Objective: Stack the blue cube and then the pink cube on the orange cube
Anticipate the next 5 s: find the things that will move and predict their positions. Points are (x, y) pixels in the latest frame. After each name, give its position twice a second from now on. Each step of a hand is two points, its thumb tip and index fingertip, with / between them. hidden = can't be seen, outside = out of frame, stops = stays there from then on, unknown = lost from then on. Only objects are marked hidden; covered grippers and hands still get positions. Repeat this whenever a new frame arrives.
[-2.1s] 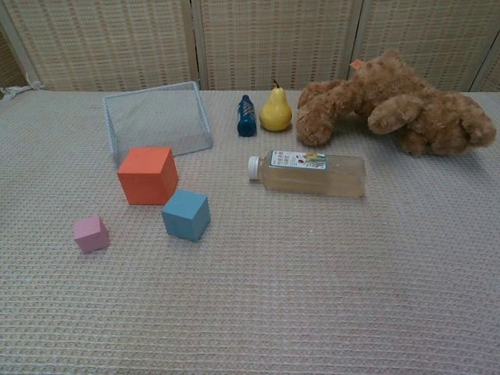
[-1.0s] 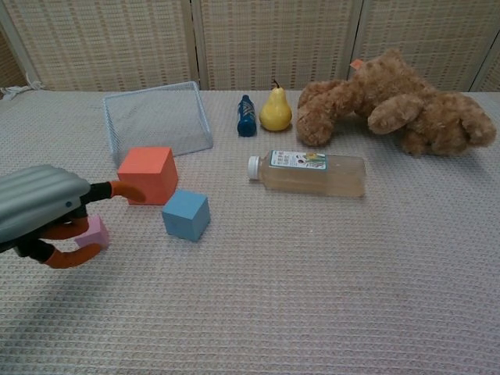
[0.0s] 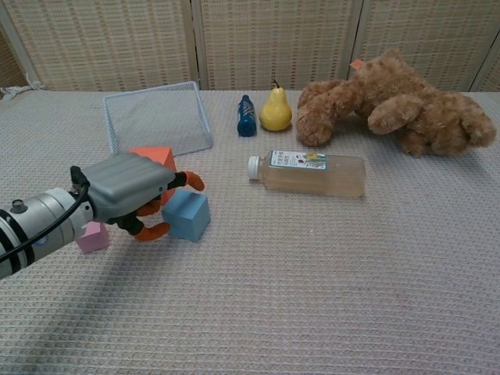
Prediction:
blue cube: (186, 215) (189, 198) (145, 154) (136, 135) (141, 144) (139, 148) (142, 150) stops
robot hand with orange fingertips: (169, 226)/(202, 189) (173, 208)/(195, 176) (130, 164)/(147, 130) (124, 145)/(137, 114) (130, 153)/(142, 123) (128, 157)/(142, 128) (131, 158)/(146, 129) (133, 155)/(151, 124) (122, 169)/(144, 132) (71, 232)/(98, 194) (83, 248)/(101, 212)

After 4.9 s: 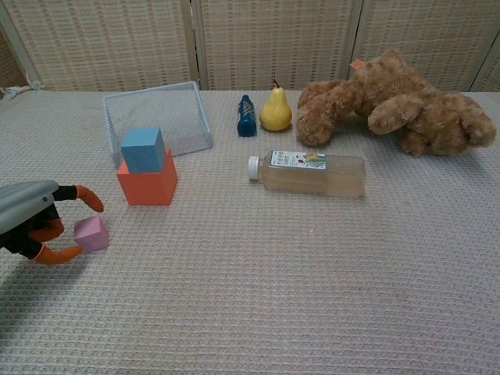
pink cube: (91, 234) (92, 234) (88, 219) (82, 152) (133, 119) (134, 116) (139, 126) stops
robot hand with orange fingertips: (82, 248)/(102, 211) (87, 246)/(100, 217) (84, 232)/(95, 204) (77, 164)/(93, 135) (128, 128)/(143, 104) (130, 124)/(141, 102) (135, 134)/(147, 111) (134, 137)/(146, 114) (134, 135)/(146, 113) (128, 135)/(143, 108) (93, 139)/(118, 102)

